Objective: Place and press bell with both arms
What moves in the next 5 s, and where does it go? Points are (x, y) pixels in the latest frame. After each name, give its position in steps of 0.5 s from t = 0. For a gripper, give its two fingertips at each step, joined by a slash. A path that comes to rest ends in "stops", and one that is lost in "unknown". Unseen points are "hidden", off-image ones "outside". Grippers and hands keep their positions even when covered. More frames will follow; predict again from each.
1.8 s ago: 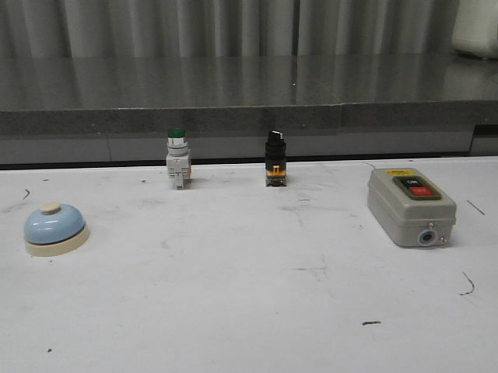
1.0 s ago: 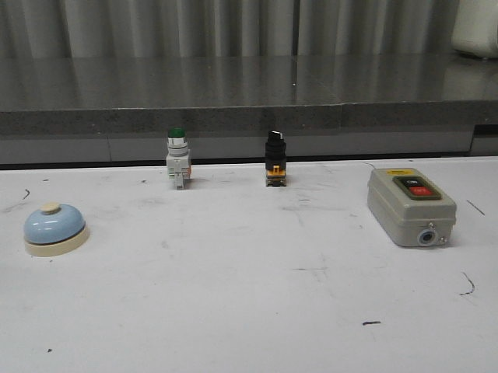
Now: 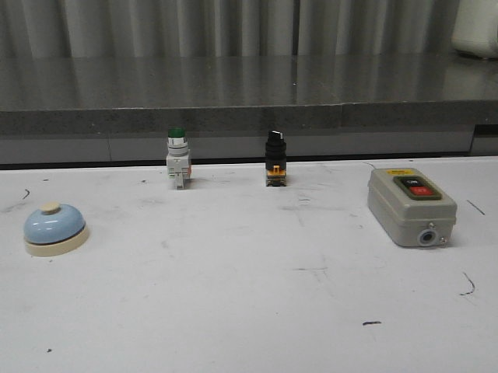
blue bell with cream base: (56, 230) (56, 230) (56, 230) (56, 230) (56, 230) (56, 230) (56, 230) (115, 199) (213, 207) (232, 222) (234, 233)
robot's left gripper: outside outside outside outside outside/(10, 149) (23, 218)/(76, 224) (35, 239)/(76, 245) (85, 213)/(125, 219) (208, 205)/(246, 217) (219, 228)/(256, 242) (220, 237)/(258, 252)

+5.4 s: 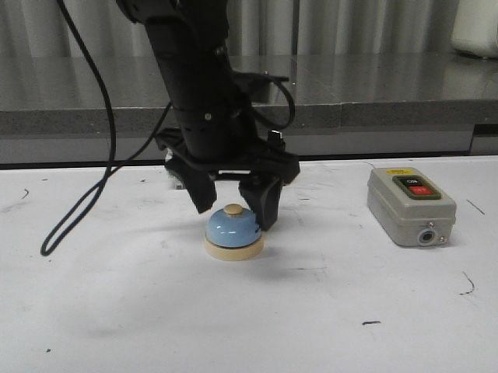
robot's left gripper: (221, 215)/(266, 231) (126, 61)/(179, 64) outside outside stops
robot's right gripper: outside outside outside outside outside outside outside (308, 55)/(308, 55) (231, 151)/(231, 151) (234, 203)/(234, 203) (273, 47)/(273, 47)

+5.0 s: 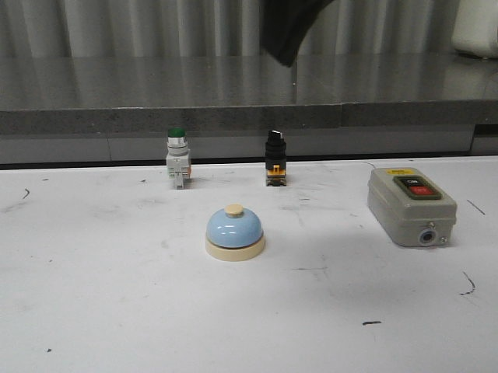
robot's right gripper: (276, 47)/(276, 47) outside outside stops

